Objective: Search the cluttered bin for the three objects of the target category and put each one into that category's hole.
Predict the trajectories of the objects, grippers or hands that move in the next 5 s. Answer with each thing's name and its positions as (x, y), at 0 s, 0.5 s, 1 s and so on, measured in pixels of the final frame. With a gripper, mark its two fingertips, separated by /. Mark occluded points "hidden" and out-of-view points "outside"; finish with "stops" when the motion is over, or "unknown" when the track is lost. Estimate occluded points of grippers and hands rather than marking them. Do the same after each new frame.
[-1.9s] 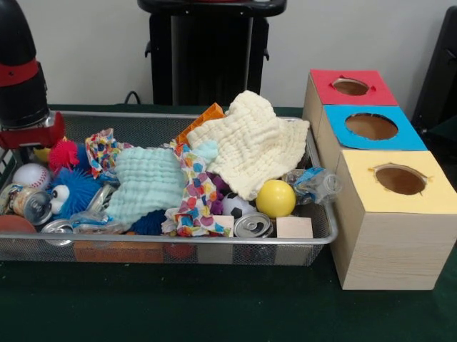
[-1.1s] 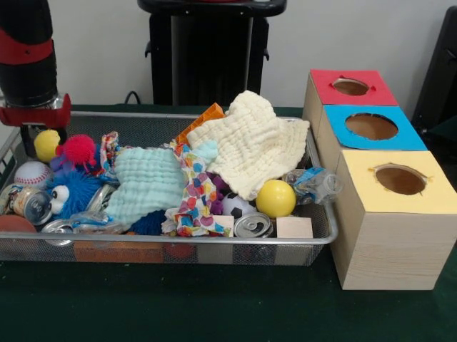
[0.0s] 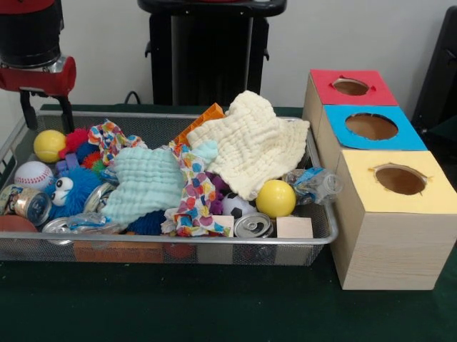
mint green cloth: (148, 183) (148, 183) (148, 183) (145, 187) (143, 189) stops
crumpled polka dot cloth: (113, 143) (113, 143) (116, 143) (120, 149) (121, 153) (122, 153) (124, 151) (121, 147) stops
blue spiky toy with eyes: (72, 192) (72, 192) (72, 192) (72, 192) (71, 192) (71, 192) (65, 193) (54, 195) (54, 197) (54, 198) (59, 191)
white baseball: (33, 179) (33, 179) (33, 179) (33, 179) (33, 179) (33, 179) (33, 179) (33, 178) (34, 172) (35, 170) (39, 170)
crushed tan can: (102, 200) (102, 200) (102, 200) (97, 203) (94, 204) (93, 204) (87, 204) (78, 205) (70, 212) stops
gripper: (60, 133)/(33, 130) (69, 131)/(42, 129) (84, 143)/(58, 141) (114, 172)/(89, 169) (119, 188)/(94, 183) (117, 188)/(93, 183) (108, 188)/(85, 183) (78, 186)/(56, 181) (59, 202)/(59, 202) (56, 203)/(56, 203) (67, 188)/(67, 188)

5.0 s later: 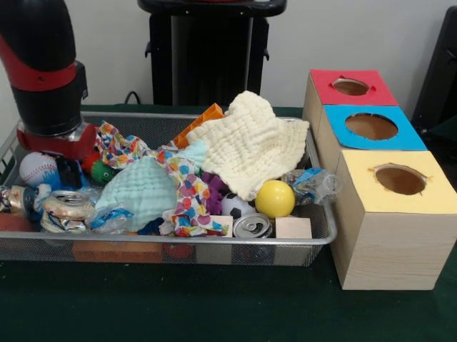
mint green cloth: (142, 192) (143, 192) (144, 192) (144, 192) (144, 192) (146, 192) (149, 193) (150, 193) (159, 194) (178, 197) (187, 198)
long polka dot cloth: (189, 194) (189, 194) (189, 194) (189, 194) (189, 194) (190, 194) (193, 194) (194, 195) (204, 196) (226, 202) (235, 204)
blue spiky toy with eyes: (59, 191) (68, 190) (73, 187) (70, 189) (71, 189) (75, 189) (71, 189) stops
gripper: (68, 188)/(68, 188) (89, 177)/(89, 177) (95, 169)/(95, 169) (106, 165)/(82, 160) (99, 177)/(75, 172) (128, 196)/(105, 192) (141, 200)/(118, 196) (140, 201)/(117, 196) (154, 196)/(129, 190) (184, 197)/(158, 190) (193, 200)/(168, 192)

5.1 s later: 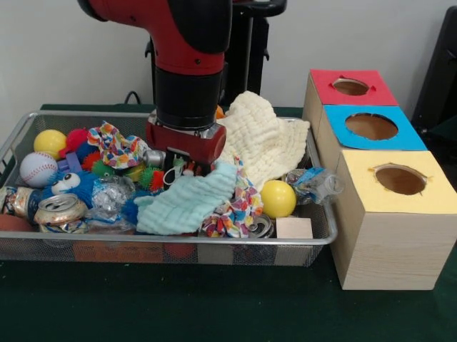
orange striped tiger toy: (189, 171) (205, 177) (218, 180) (219, 179) (228, 172) (232, 160) (224, 160) (231, 163) (233, 156) (242, 120) (236, 70)
mint green cloth: (188, 198) (204, 199) (214, 199) (216, 198) (221, 192) (231, 200) (239, 203) (239, 202) (238, 201) (235, 199) (235, 199)
long polka dot cloth: (236, 204) (243, 207) (248, 209) (248, 209) (250, 210) hidden hidden hidden hidden hidden hidden
gripper: (193, 200)/(168, 192) (211, 205)/(186, 197) (225, 207)/(200, 199) (227, 208)/(203, 200) (233, 200)/(209, 192) (235, 184)/(210, 176) (225, 183)/(201, 175) (216, 180)/(215, 180) (216, 179)/(216, 179) (223, 133)/(222, 132) (215, 82)/(214, 82)

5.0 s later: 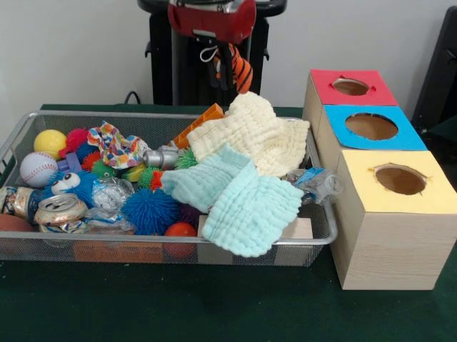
orange striped tiger toy: (236, 70) (267, 52) (297, 55) (306, 62) (330, 70) (335, 79) (332, 88) (334, 96) (341, 94) (349, 88) (340, 80)
gripper: (215, 82)/(214, 82) (248, 68)/(247, 67) (278, 70)/(277, 70) (283, 75)/(282, 75) (314, 84)/(314, 83) (314, 92)/(313, 92) (311, 99)/(311, 99) (313, 108)/(312, 108) (324, 107)/(323, 106) (329, 98)/(328, 98) (320, 88)/(319, 88)

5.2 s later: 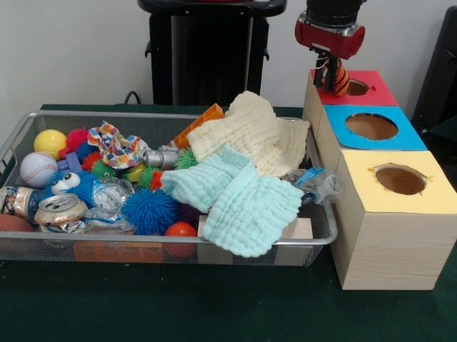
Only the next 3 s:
orange striped tiger toy: (337, 77) (344, 78) (360, 76) (354, 73) (346, 80) hidden hidden
gripper: (318, 87)/(318, 87) (328, 87)/(327, 87) (343, 85)/(342, 85) (350, 90)/(330, 82) (338, 91)/(319, 84) (300, 87)/(281, 78) (268, 73)/(250, 65)

